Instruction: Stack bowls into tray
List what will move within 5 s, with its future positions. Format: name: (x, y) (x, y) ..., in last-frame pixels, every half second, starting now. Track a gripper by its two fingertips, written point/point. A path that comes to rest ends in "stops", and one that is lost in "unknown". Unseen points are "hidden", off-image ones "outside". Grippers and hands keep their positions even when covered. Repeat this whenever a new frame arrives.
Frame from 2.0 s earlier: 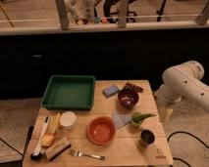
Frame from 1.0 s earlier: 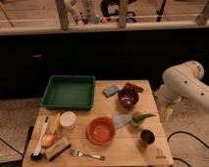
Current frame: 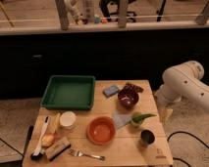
robot's right gripper: (163, 121)/(157, 98) (163, 121)/(157, 98) (163, 121)/(157, 98) (163, 121)/(157, 98) (163, 121)/(157, 98) (163, 121)/(156, 97) (159, 119)/(150, 97) (157, 118)/(146, 96) (155, 116)/(143, 95) (155, 114)/(142, 94) (153, 113)/(141, 94)

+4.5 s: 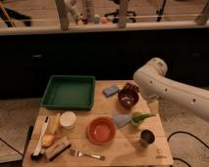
robot's right gripper: (155, 114)/(142, 94) (153, 113)/(141, 94) (153, 113)/(141, 94) (152, 113)/(140, 95) (151, 114)/(140, 96) (150, 115)/(140, 97) (149, 116)/(140, 98) (149, 117)/(140, 99) (149, 117)/(140, 99) (148, 116)/(137, 99) (145, 115)/(133, 99)

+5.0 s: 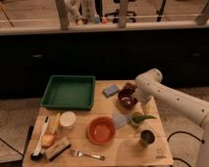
dark purple bowl: (128, 98) (128, 98) (129, 98) (132, 97) (130, 98) (128, 98) (126, 99) (124, 100) (122, 100) (120, 101) (118, 102)
robot's right gripper: (145, 115)/(133, 99) (146, 113)/(132, 100) (143, 109)/(137, 104) (141, 107)/(140, 106) (140, 106)/(139, 105) (140, 104)/(139, 103) (139, 105)/(138, 104) (138, 106)/(136, 105) (135, 107)/(134, 107) (133, 108)/(132, 108) (129, 109)/(128, 108)

